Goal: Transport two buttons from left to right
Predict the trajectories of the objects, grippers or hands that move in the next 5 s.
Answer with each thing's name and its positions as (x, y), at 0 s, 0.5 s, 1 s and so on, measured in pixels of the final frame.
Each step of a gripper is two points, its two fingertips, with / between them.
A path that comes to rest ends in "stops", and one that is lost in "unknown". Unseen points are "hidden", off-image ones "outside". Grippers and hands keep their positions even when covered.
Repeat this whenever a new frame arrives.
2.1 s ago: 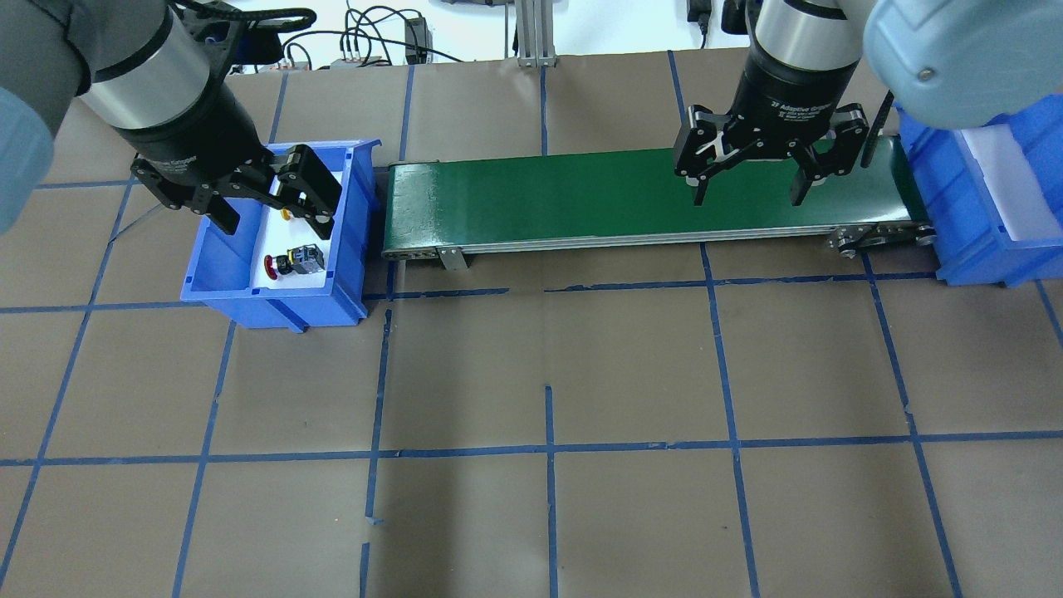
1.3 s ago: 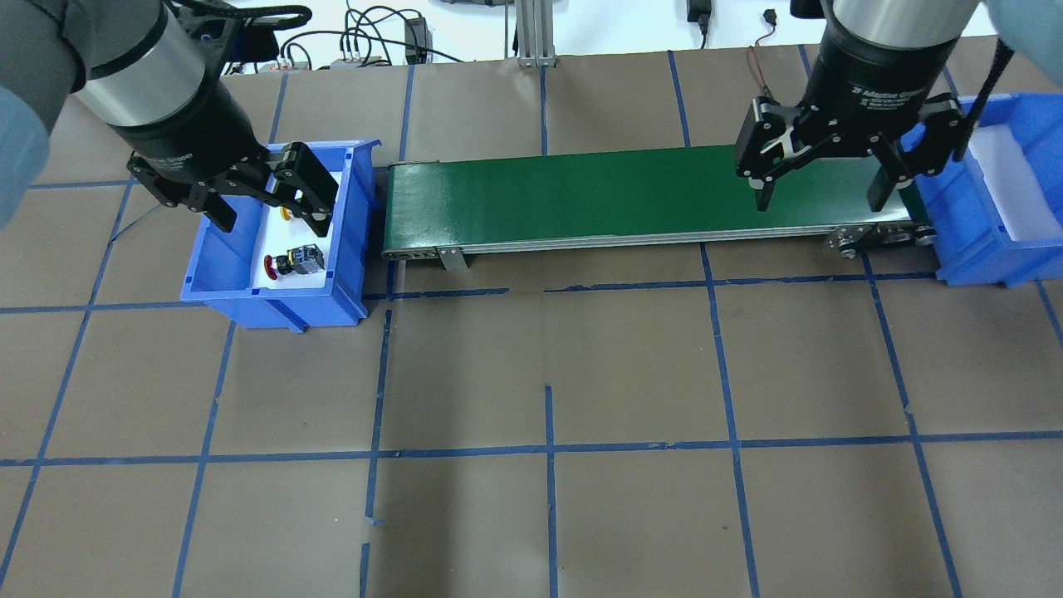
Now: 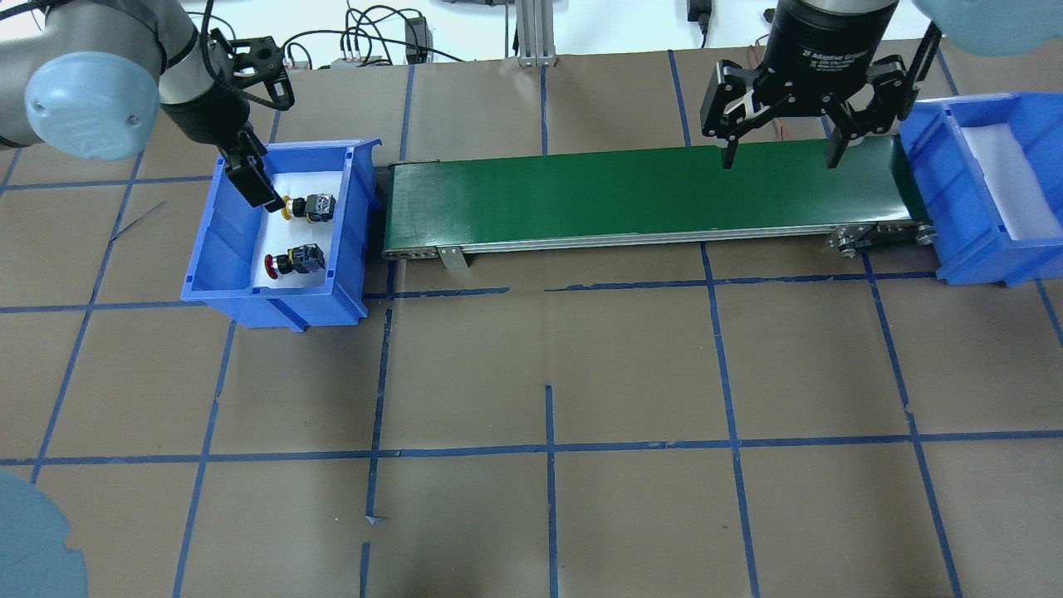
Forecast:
red push button: (294, 262) (294, 262) (294, 262) (295, 257) (299, 231) (302, 204) (315, 181) (391, 184) (467, 187) (502, 195) (514, 201)
robot's left gripper: (261, 158)/(277, 206) (279, 205)/(286, 246) (297, 236)/(302, 272) (300, 250)/(304, 276) (285, 221)/(291, 233) (271, 174)/(287, 183) (317, 165)/(338, 168) (426, 154)/(446, 155) (481, 172)/(501, 170) (497, 192)/(517, 191) (478, 181)/(527, 176)
robot's right gripper: (729, 164)/(823, 164) (717, 177)/(805, 177) (712, 171)/(796, 171) (693, 164)/(773, 166) (680, 160)/(760, 166) (686, 152)/(767, 157) (687, 160)/(768, 163) (696, 163)/(777, 164) (698, 154)/(778, 155) stops

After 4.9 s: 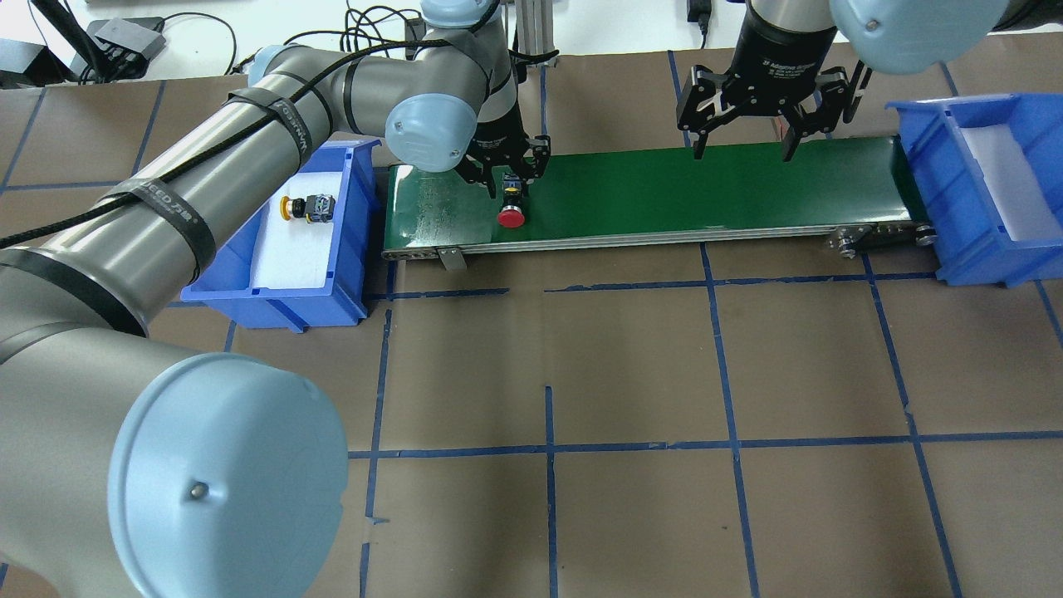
red push button: (512, 201) (522, 201) (531, 200) (540, 199) (549, 199) (560, 198) (567, 198) (576, 197) (585, 196) (595, 196) (604, 194)
yellow push button: (307, 208) (307, 208) (307, 208) (307, 208) (307, 208) (307, 208) (307, 208) (308, 206) (310, 200) (278, 169) (330, 169)
robot's left gripper: (485, 185)/(528, 181) (412, 146)/(473, 144) (315, 134)/(368, 152) (267, 145)/(299, 179) (264, 163)/(285, 200) (274, 173)/(286, 211) (285, 175)/(289, 214) (303, 189)/(304, 221) (312, 198)/(312, 216) (276, 169)/(284, 188) (316, 164)/(338, 175)
robot's right gripper: (701, 152)/(782, 154) (711, 153)/(793, 154) (707, 144)/(786, 146) (704, 127)/(780, 129) (701, 114)/(771, 118) (683, 112)/(750, 117) (675, 130)/(741, 135) (677, 132)/(742, 137) (686, 124)/(753, 130) (687, 116)/(756, 121) (683, 127)/(751, 130)

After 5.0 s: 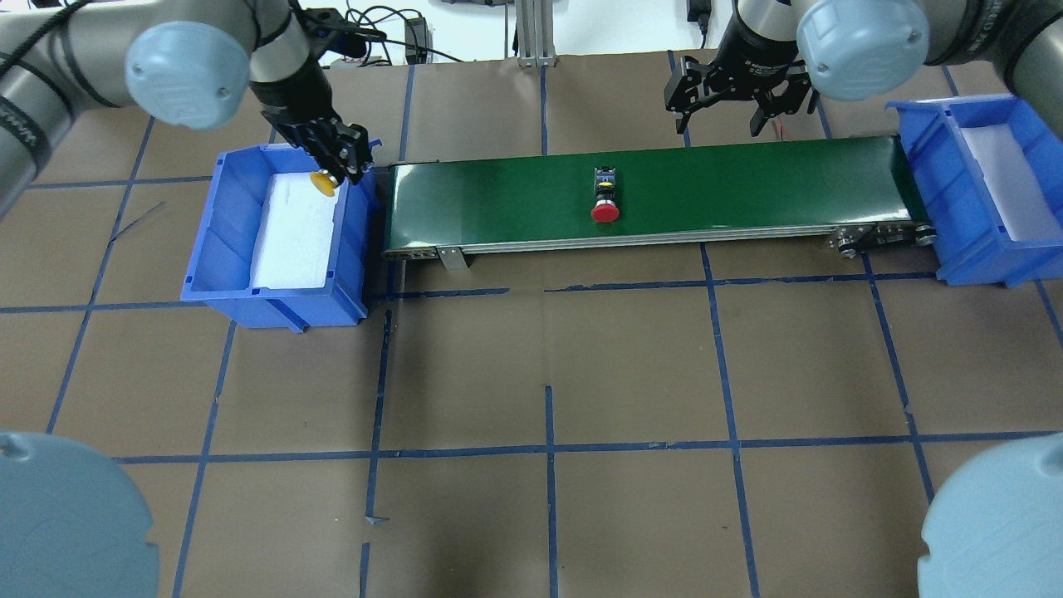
red push button: (605, 194) (613, 194) (621, 194) (630, 194) (638, 193) (647, 193) (655, 192) (664, 191) (683, 186) (706, 178) (800, 123)
yellow push button: (334, 169) (439, 181) (458, 191) (465, 197) (472, 196) (481, 196) (489, 196) (497, 196) (505, 195) (513, 195) (523, 194)
robot's left gripper: (325, 166)/(348, 176) (438, 181)/(464, 181) (453, 194)/(478, 192) (435, 189)/(485, 187) (363, 160)/(441, 159) (294, 217)/(382, 221) (270, 232)/(356, 235) stops
robot's right gripper: (682, 128)/(750, 131) (681, 137)/(748, 139) (680, 139)/(748, 142) (680, 129)/(749, 131) (679, 128)/(744, 127) (666, 146)/(727, 149) (649, 158)/(707, 162) (649, 169)/(706, 173) (649, 175)/(702, 179) (691, 167)/(713, 167) (774, 106)/(798, 102)

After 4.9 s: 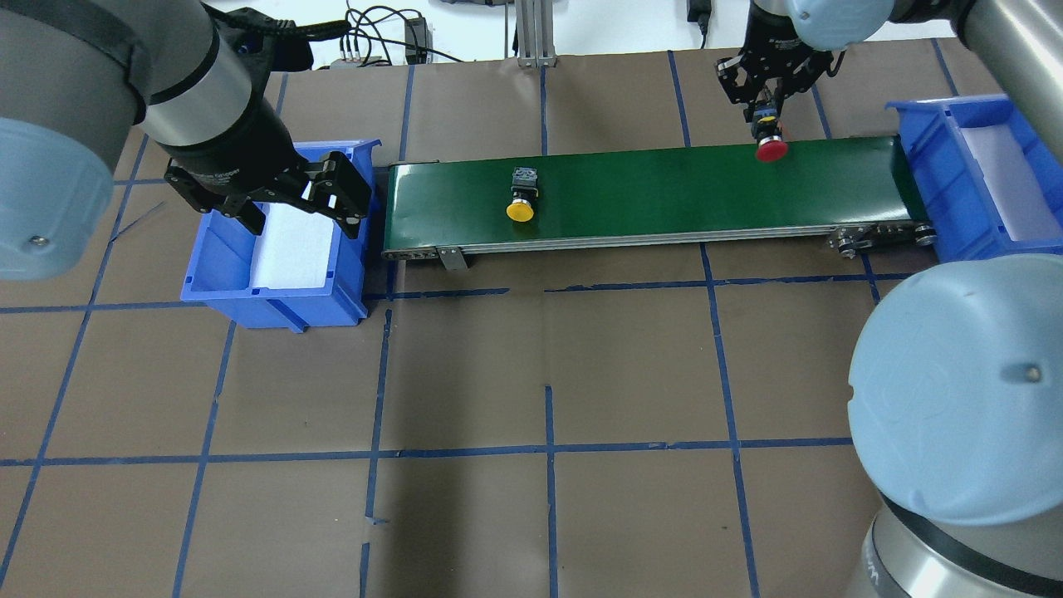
red push button: (767, 131) (926, 98) (1033, 114) (1026, 146) (1006, 169) (993, 180) (992, 181) (992, 181) (992, 181) (992, 181) hidden
yellow push button: (522, 194) (530, 194) (538, 193) (545, 193) (555, 193) (565, 192) (575, 191) (583, 191) (591, 190) (600, 189) (608, 189)
robot's right gripper: (749, 121)/(772, 117) (909, 80)/(934, 74) (1022, 99)/(1046, 93) (988, 141)/(1008, 138) (975, 161)/(995, 158) (973, 165)/(997, 162) (980, 121)/(1043, 113) (886, 103)/(947, 88) (736, 127)/(796, 116) (672, 152)/(732, 146) (648, 158)/(707, 154)

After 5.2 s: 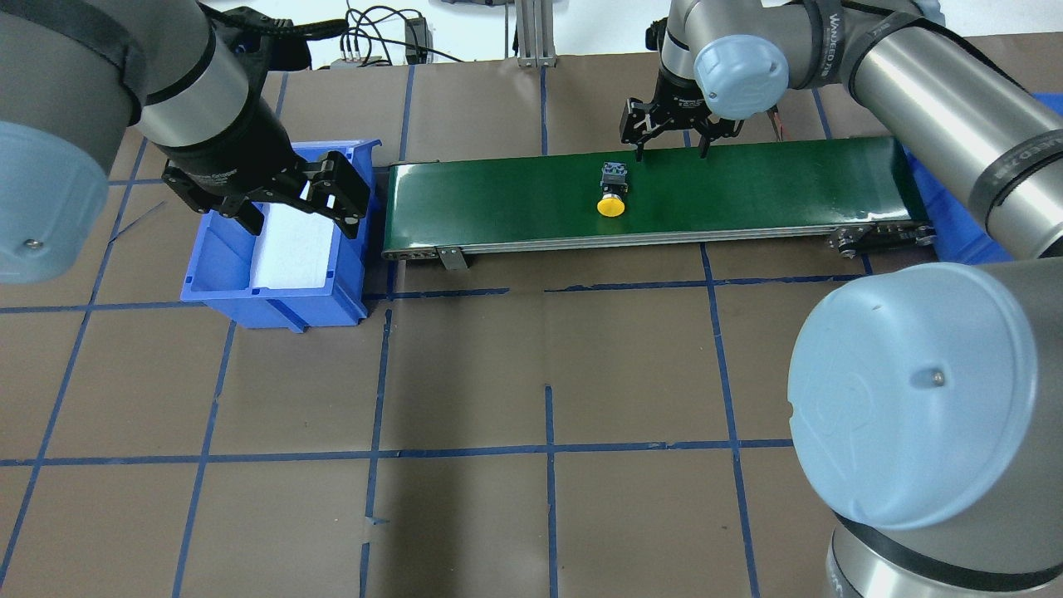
yellow push button: (611, 189) (622, 189) (630, 188) (638, 188) (647, 188) (654, 186) (664, 186) (676, 186) (700, 157) (792, 126) (925, 98)
robot's right gripper: (642, 158)/(700, 155) (635, 159)/(693, 158) (639, 159)/(698, 158) (649, 156)/(707, 155) (652, 157)/(710, 157) (648, 158)/(706, 157) (649, 165)/(701, 164) (660, 172)/(693, 172) (677, 154)/(703, 153) (766, 93)/(793, 89) (918, 68)/(947, 61)

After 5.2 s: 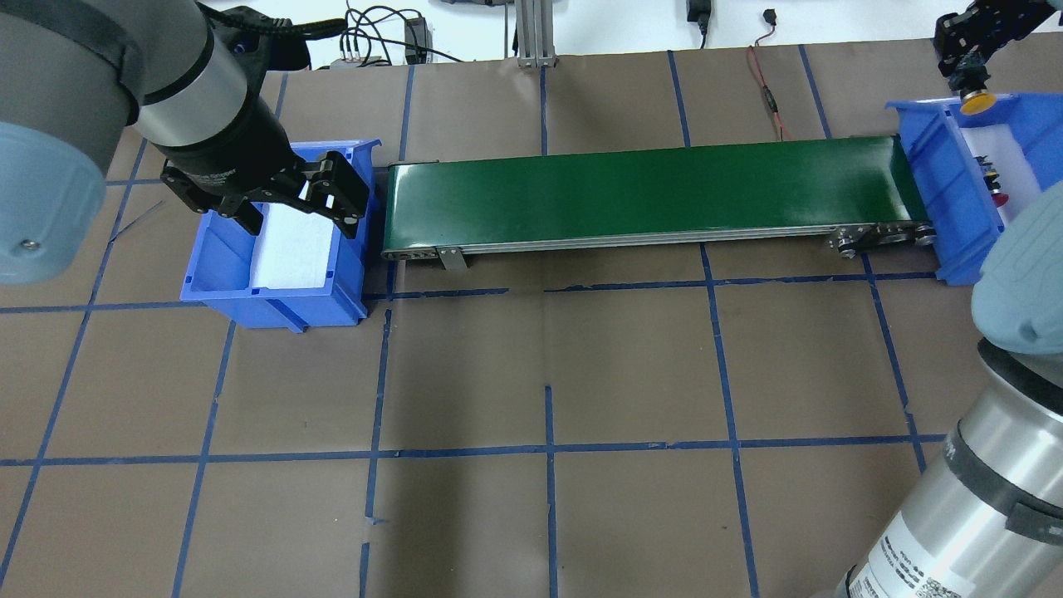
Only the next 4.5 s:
yellow push button: (972, 88) (998, 108) (989, 125) (980, 136) stops
robot's right gripper: (948, 71)/(976, 64) (980, 89)/(1008, 82) (963, 110)/(988, 104) (956, 122)/(981, 116) (952, 120)/(991, 111) (959, 105)/(1004, 94) (894, 66)/(949, 50) (733, 84)/(799, 70) (678, 166)/(759, 152) (677, 166)/(758, 152)

